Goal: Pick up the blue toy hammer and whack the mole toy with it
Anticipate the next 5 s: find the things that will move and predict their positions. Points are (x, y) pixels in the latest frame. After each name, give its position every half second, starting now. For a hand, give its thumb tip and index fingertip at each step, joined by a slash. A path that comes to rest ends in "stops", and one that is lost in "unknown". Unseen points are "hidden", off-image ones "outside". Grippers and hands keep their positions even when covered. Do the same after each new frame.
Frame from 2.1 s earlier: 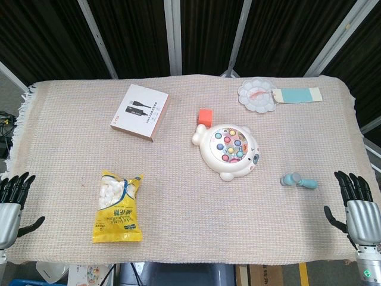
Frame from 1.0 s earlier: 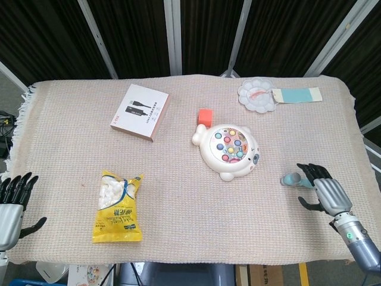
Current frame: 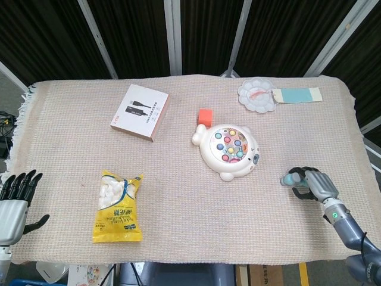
blue toy hammer: (298, 181) (298, 181) (298, 181) (297, 180) (297, 178) (293, 176) (277, 168) (253, 155) (240, 148) (245, 148) (245, 148)
left robot hand: (49, 216)/(42, 173) (49, 214)/(42, 173) (49, 214)/(43, 172) (49, 213)/(43, 172) (50, 213)/(43, 172) (50, 213)/(45, 172) (52, 213)/(47, 171) stops
right robot hand: (293, 188)/(289, 172) (293, 185)/(289, 174) (293, 185)/(289, 174) (293, 184)/(290, 174) (293, 182)/(293, 171) (290, 180)/(290, 168) (274, 172)/(272, 160) (252, 159)/(247, 146) (239, 151)/(235, 139) (244, 151)/(239, 139) (244, 151)/(239, 139)

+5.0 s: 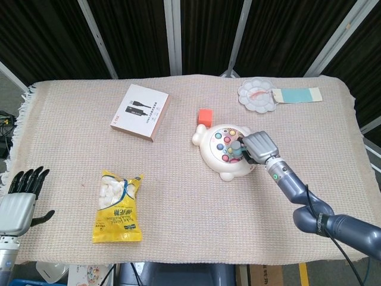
blue toy hammer: (245, 148) (247, 148) (248, 149) (256, 148) (275, 153) (288, 162) (294, 164) (296, 167) (296, 169) stops
left robot hand: (54, 211)/(49, 170) (54, 211)/(49, 170) (53, 211)/(47, 170) (52, 212)/(46, 170) (50, 214)/(44, 172) (49, 216)/(43, 175) (50, 216)/(44, 174) (51, 216)/(45, 174) (51, 215)/(45, 173) (52, 215)/(46, 173) (50, 214)/(43, 172)
right robot hand: (244, 151)/(239, 139) (246, 152)/(241, 140) (246, 153)/(242, 140) (254, 152)/(250, 139) (272, 157)/(269, 144) (285, 166)/(283, 154) (291, 168)/(289, 157) (293, 172)/(290, 159) (292, 176)/(289, 160) (293, 177)/(289, 163) (299, 178)/(296, 149)

